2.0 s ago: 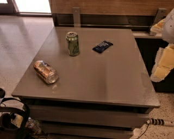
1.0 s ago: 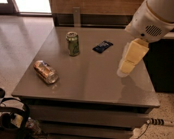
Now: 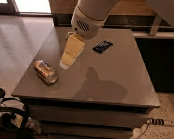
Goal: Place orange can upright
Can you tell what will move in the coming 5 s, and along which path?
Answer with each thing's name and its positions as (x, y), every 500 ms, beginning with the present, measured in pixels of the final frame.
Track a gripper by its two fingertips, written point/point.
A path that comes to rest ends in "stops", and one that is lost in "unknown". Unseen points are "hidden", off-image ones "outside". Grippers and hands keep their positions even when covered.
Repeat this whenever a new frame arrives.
orange can: (46, 72) (46, 72) (46, 72) (46, 72) (46, 72) (46, 72) (46, 72) (46, 72) (46, 71) (48, 70) (49, 68)
robot gripper: (64, 67)/(83, 28) (59, 69)/(80, 30) (48, 72)/(73, 38) (39, 73)/(69, 42) (31, 75)/(65, 47) (25, 75)/(62, 50) (27, 75)/(64, 51) (29, 78)/(65, 54) (33, 79)/(64, 58) (39, 78)/(61, 61) (45, 77)/(58, 64)

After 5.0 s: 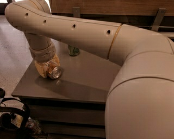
orange can: (49, 68) (49, 66) (50, 64) (52, 54) (53, 48) (55, 48) (55, 50) (54, 51) (51, 55) (45, 57) (42, 58)
robot gripper: (45, 77)/(58, 64) (46, 75)/(59, 61) (46, 73)/(60, 58) (47, 63)/(59, 50) (48, 56)/(57, 44) (50, 57)/(57, 45) (50, 59)/(55, 46) (49, 61)/(54, 47) (45, 65)/(50, 51) (39, 66)/(44, 53) (35, 66)/(41, 53)

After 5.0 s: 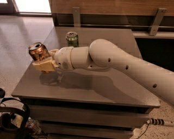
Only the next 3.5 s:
orange can: (42, 58) (41, 60) (41, 62) (42, 64) (45, 65) (47, 66) stops
robot gripper: (35, 66)/(41, 53) (34, 68)/(40, 55) (34, 70)/(40, 57) (34, 71)/(41, 59) (37, 72)/(43, 61) (39, 73)/(45, 62) stops

